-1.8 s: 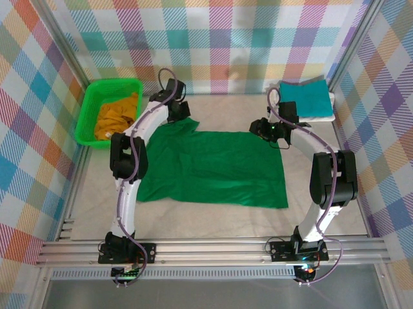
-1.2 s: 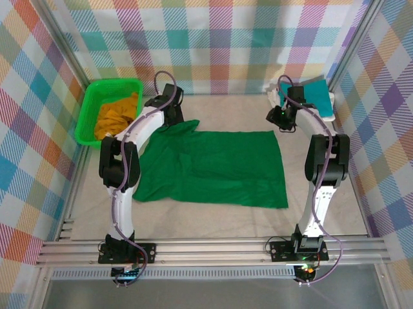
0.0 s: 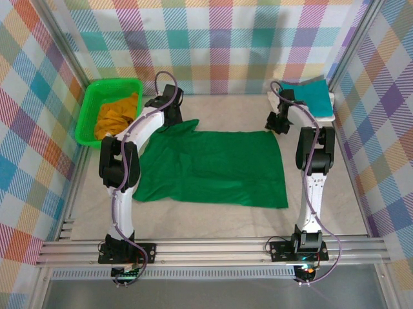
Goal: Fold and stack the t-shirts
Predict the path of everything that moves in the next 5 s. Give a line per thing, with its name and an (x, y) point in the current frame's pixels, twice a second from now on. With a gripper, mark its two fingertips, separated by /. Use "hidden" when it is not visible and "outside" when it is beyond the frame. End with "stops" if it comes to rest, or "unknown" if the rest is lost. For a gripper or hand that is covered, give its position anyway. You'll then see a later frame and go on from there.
robot's left gripper: (170, 120)/(170, 120) (165, 117)/(165, 117) (162, 98)/(162, 98) (158, 114)/(158, 114) (155, 110)/(155, 110) (151, 117)/(151, 117) (142, 132)/(142, 132) (145, 148)/(145, 148) (153, 142)/(162, 142) (166, 133)/(175, 135) (173, 139)/(176, 140)
robot's right gripper: (268, 129)/(272, 131) (271, 129)/(272, 129) (273, 116)/(273, 116) (272, 119)/(273, 120) (275, 115)/(275, 115) (280, 122)/(280, 122) (283, 128)/(283, 128) (282, 142)/(282, 142) (280, 151)/(283, 154) (281, 145)/(287, 149) (281, 144)/(287, 149)

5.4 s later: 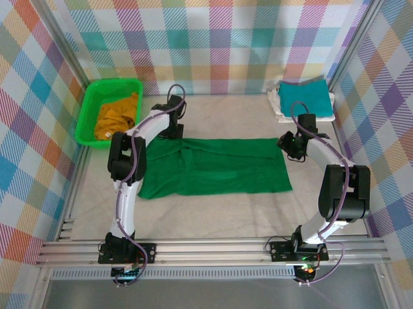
robot's left gripper: (172, 137)/(172, 137) (165, 131)/(172, 132) (167, 138)/(175, 139) (169, 137)/(169, 137) (168, 131)/(168, 131) (168, 142)/(168, 142) (169, 152)/(169, 152) (169, 160)/(169, 160) (169, 161)/(169, 161) (168, 157)/(168, 157) (166, 157)/(167, 157)
robot's right gripper: (281, 144)/(286, 149) (280, 145)/(285, 150) (271, 143)/(279, 149) (270, 142)/(278, 148) (270, 142)/(279, 149) (269, 145)/(278, 151) (268, 145)/(277, 152) (268, 147)/(276, 152) (270, 150)/(271, 150) (274, 145)/(274, 146) (276, 145)/(276, 145)

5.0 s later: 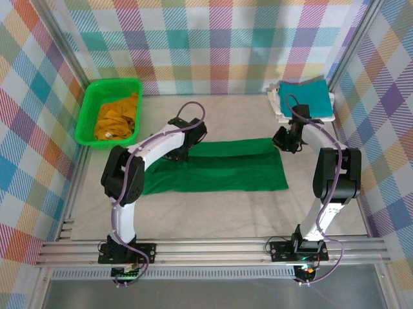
robot's left gripper: (167, 157)/(167, 157) (169, 161)/(175, 163) (162, 148)/(166, 148) (161, 163)/(161, 163) (167, 146)/(167, 146) (192, 122)/(193, 121) (183, 111)/(185, 110) (180, 120)/(186, 117) (177, 122)/(185, 118) (179, 124)/(186, 121) (181, 122)/(181, 122)
robot's right gripper: (276, 145)/(276, 145) (276, 148)/(280, 151) (264, 142)/(264, 142) (263, 153)/(263, 153) (259, 174)/(259, 174) (243, 206)/(245, 206) (223, 148)/(227, 148) (221, 151)/(224, 152) (220, 154)/(222, 154) stops

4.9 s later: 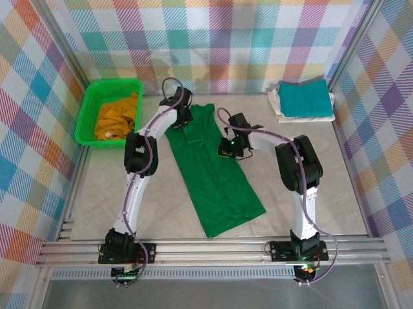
robot's left gripper: (181, 122)/(182, 122) (177, 117)/(177, 117) (175, 114)/(177, 113) (174, 120)/(180, 118) (178, 122)/(178, 122) (177, 122)/(177, 122) (173, 114)/(173, 114) (163, 123)/(170, 121) (172, 135)/(177, 133) (180, 139)/(183, 138) (181, 136)/(181, 136)

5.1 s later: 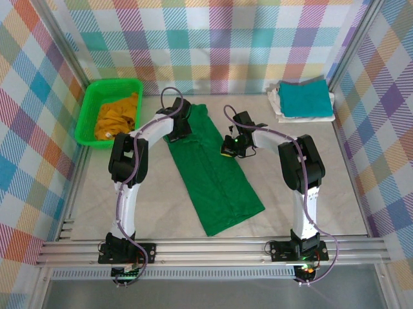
green t-shirt: (208, 169) (208, 169) (208, 169) (209, 169) (209, 170) (209, 170) (209, 170) (208, 169) (212, 164) stops
robot's left gripper: (181, 136)/(182, 136) (181, 137)/(185, 136) (183, 139)/(183, 138) (183, 134)/(183, 134) (180, 140)/(181, 139) (179, 128)/(180, 127) (175, 130)/(179, 129) (173, 131)/(175, 131) (198, 118)/(199, 118) (189, 105)/(194, 102) (183, 103)/(190, 101)
robot's right gripper: (223, 153)/(223, 153) (222, 153)/(223, 153) (222, 153)/(223, 153) (222, 153)/(223, 153) (222, 152)/(223, 152) (219, 143)/(221, 143) (217, 139)/(218, 140) (218, 145)/(218, 145) (226, 146)/(227, 146) (229, 143)/(230, 143) (231, 154)/(231, 154)

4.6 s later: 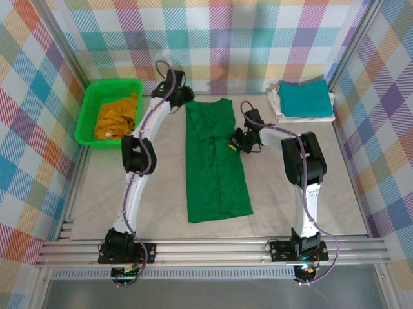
green t-shirt: (215, 162) (214, 165) (214, 167) (214, 164) (213, 155) (212, 149) stops
robot's left gripper: (185, 98)/(191, 95) (186, 112)/(193, 110) (194, 129)/(196, 128) (197, 132)/(197, 132) (203, 117)/(203, 117) (188, 112)/(195, 109) (172, 99)/(184, 92) (173, 190)/(183, 185) (176, 197)/(185, 193) (182, 199)/(189, 197) (184, 197)/(190, 196)
robot's right gripper: (230, 145)/(231, 145) (231, 157)/(231, 157) (229, 138)/(229, 139) (229, 138)/(229, 138) (227, 123)/(227, 123) (227, 118)/(229, 120) (235, 111)/(242, 115) (242, 184)/(248, 188) (240, 189)/(246, 193) stops

